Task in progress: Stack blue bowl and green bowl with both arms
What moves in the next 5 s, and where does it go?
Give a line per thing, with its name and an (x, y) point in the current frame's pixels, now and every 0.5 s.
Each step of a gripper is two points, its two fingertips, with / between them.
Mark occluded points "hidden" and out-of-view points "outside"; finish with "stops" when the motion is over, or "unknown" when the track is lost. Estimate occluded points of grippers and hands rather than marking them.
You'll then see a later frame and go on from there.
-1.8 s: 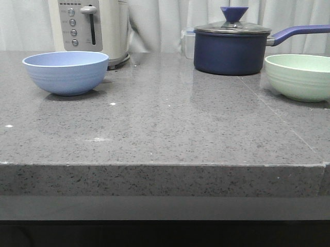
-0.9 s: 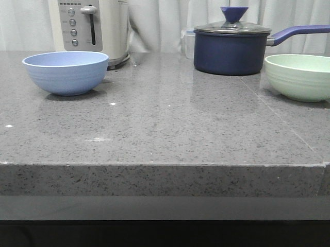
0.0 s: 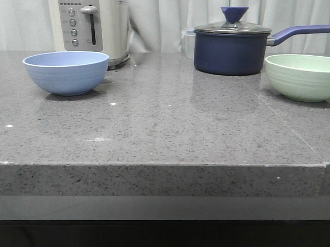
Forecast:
green bowl: (307, 78) (307, 78) (307, 78) (307, 78) (307, 78) (307, 78) (307, 77) (280, 66) (216, 50) (186, 72) (187, 75)
robot's right gripper: outside outside outside outside outside outside outside outside (234, 38)/(236, 39) (215, 62)/(217, 62) (207, 55)/(225, 57)

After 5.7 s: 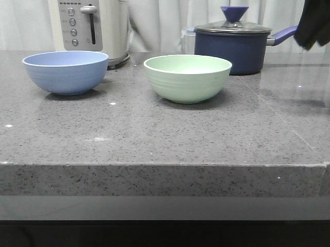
blue bowl: (66, 73) (66, 73) (66, 73) (66, 73) (66, 73) (66, 73) (66, 73) (66, 68) (92, 34) (136, 21) (181, 38)
robot's left gripper: outside outside outside outside outside outside/(6, 33) (6, 67)/(26, 62) (16, 63)/(17, 63) (32, 28)/(34, 27) outside (139, 25)/(140, 25)
robot's right gripper: (303, 31)/(322, 33) (260, 44)/(260, 44) (243, 69)/(243, 69) stops

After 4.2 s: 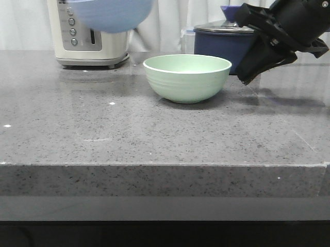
blue bowl: (110, 10) (155, 28) (190, 44) (189, 56) (187, 60) stops
robot's left gripper: outside (127, 3)/(128, 2) (139, 37)/(141, 37) (139, 43)/(141, 43) (136, 43)/(148, 42) outside outside outside outside outside outside
robot's right gripper: (243, 68)/(243, 68) (243, 68)/(243, 68) (243, 68)/(243, 68) (243, 68)/(243, 68) (243, 68)/(243, 68) (243, 68)/(243, 68) (243, 68)/(243, 68) (245, 70)/(245, 70) outside outside outside

